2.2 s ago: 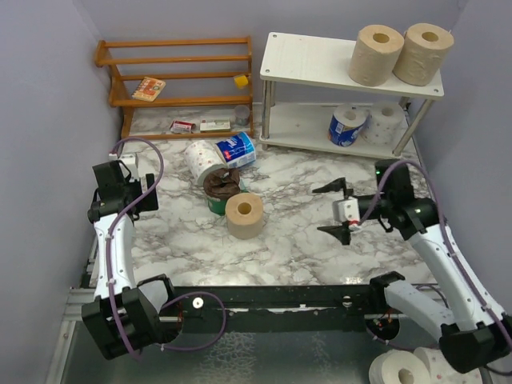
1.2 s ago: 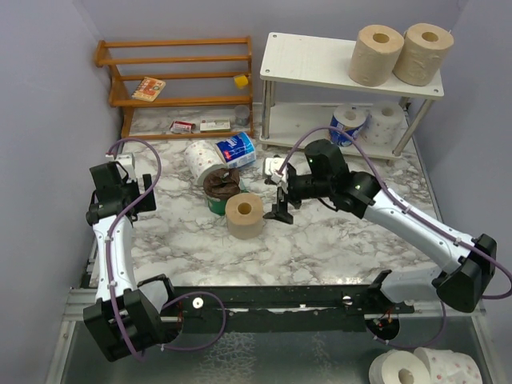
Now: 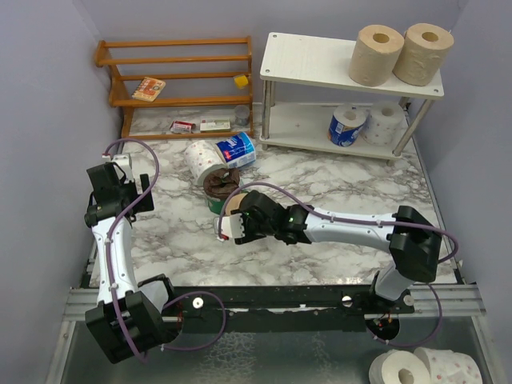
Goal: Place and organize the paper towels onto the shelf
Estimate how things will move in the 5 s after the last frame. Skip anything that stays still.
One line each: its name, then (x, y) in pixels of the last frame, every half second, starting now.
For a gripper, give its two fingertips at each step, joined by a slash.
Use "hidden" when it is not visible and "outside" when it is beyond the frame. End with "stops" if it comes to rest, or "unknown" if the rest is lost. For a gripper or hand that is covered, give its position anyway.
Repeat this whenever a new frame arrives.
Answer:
brown paper roll: (243, 215) (249, 214) (293, 101) (302, 51) (313, 34) (319, 26) (323, 35) (330, 38) stops
robot's right gripper: (246, 229)/(244, 216) (250, 223)/(250, 221) (292, 113)/(292, 109) (299, 62)/(300, 58) (306, 48)/(307, 44) (309, 41)/(311, 34) (315, 52)/(318, 45) (322, 57)/(325, 48) (328, 49)/(338, 27) (315, 64)/(326, 40) (314, 209)/(317, 190)

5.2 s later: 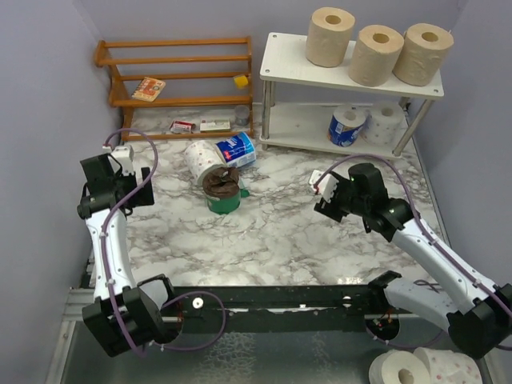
green and brown wrapper: (223, 190) (223, 190) (223, 190) (223, 190) (242, 195) (243, 174) (250, 129) (258, 96) (263, 97) (261, 125) (267, 212)
brown paper roll: hidden hidden hidden hidden hidden hidden hidden hidden (304, 179) (322, 203) (322, 203)
robot's left gripper: (122, 197)/(152, 195) (198, 184)/(216, 206) (211, 177)/(224, 202) (225, 193)/(227, 198) (240, 189)/(240, 189) (252, 164)/(252, 164) (256, 122)/(256, 122) (274, 93)/(274, 94) (275, 80)/(275, 80) (273, 113)/(273, 113) (268, 142)/(276, 175)
robot's right gripper: (322, 207)/(330, 188) (346, 196)/(361, 187) (380, 186)/(399, 182) (382, 189)/(401, 186) stops

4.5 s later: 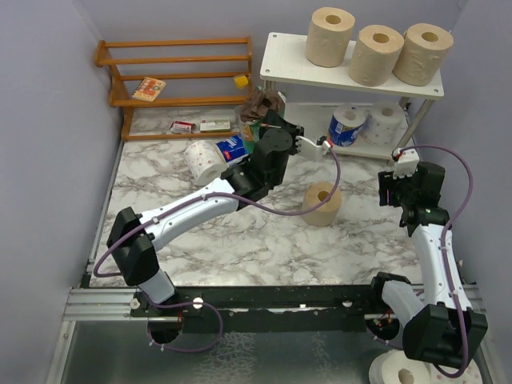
green and brown wrapper: (261, 119) (267, 212) (261, 211) (259, 210) (259, 210) (260, 211) (261, 211) (261, 211) (261, 211) (254, 210) (250, 209)
brown paper roll: (322, 203) (322, 203) (322, 203) (322, 203) (322, 203) (322, 203) (322, 203) (322, 203) (320, 200) (308, 189) (296, 165)
robot's left gripper: (272, 111)/(272, 111) (267, 142)/(276, 175) (306, 154)/(308, 190) (321, 192)/(313, 222) (333, 207)/(326, 236) (335, 204)/(329, 229) (328, 202)/(325, 223) (327, 210)/(325, 219) (325, 206)/(324, 209) (311, 201)/(310, 205) (302, 173)/(301, 177)

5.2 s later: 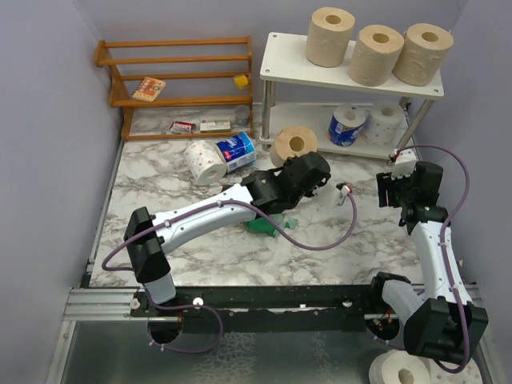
brown paper roll: (293, 149) (274, 81) (284, 66) (279, 48) (282, 42) (282, 44) (285, 39) stops
robot's left gripper: (296, 159)/(295, 162) (281, 95)/(281, 99) (287, 77)/(288, 81) (285, 61)/(285, 65) (288, 55)/(289, 59) (290, 57)/(290, 60) (288, 45)/(293, 65) (296, 36)/(306, 62) (188, 107)/(207, 122) (203, 158)/(213, 172) (206, 162)/(213, 175)

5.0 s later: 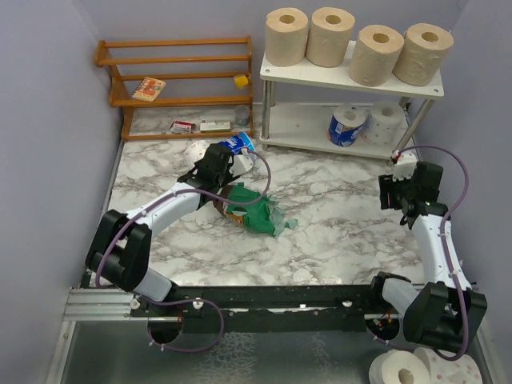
white dotted paper roll: (205, 162) (205, 162) (206, 151) (220, 127) (260, 129) (285, 133) (300, 135) (301, 122) (314, 122) stops
robot's left gripper: (206, 163)/(213, 175) (205, 162)/(211, 170) (210, 161)/(210, 161) (204, 117)/(205, 118) (254, 122)/(255, 122) (264, 136)/(264, 135) (293, 131)/(294, 130) (288, 122)/(288, 122) (304, 124)/(304, 123) (303, 126)/(316, 104) (282, 131)/(304, 113)
robot's right gripper: (381, 197)/(400, 194) (384, 197)/(403, 194) (384, 197)/(403, 195) (385, 197)/(403, 195) (390, 197)/(401, 196) (390, 199)/(404, 197) stops

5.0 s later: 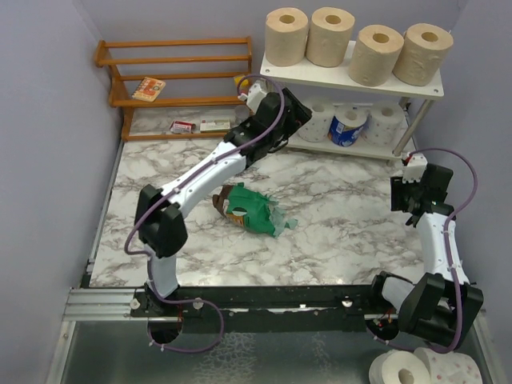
blue-wrapped paper roll: hidden hidden hidden (238, 151) (236, 155) (233, 159) (226, 162) (216, 165) (215, 165) (214, 171) (215, 177)
robot's left gripper: (284, 130)/(306, 112) (202, 164)/(222, 149) (208, 159)/(229, 148) (216, 161)/(231, 150) (224, 149)/(226, 147) (222, 150)/(224, 148) (216, 125)/(216, 125) (212, 124)/(225, 126) (197, 142)/(212, 146) (204, 154)/(211, 156) (210, 161)/(210, 161)

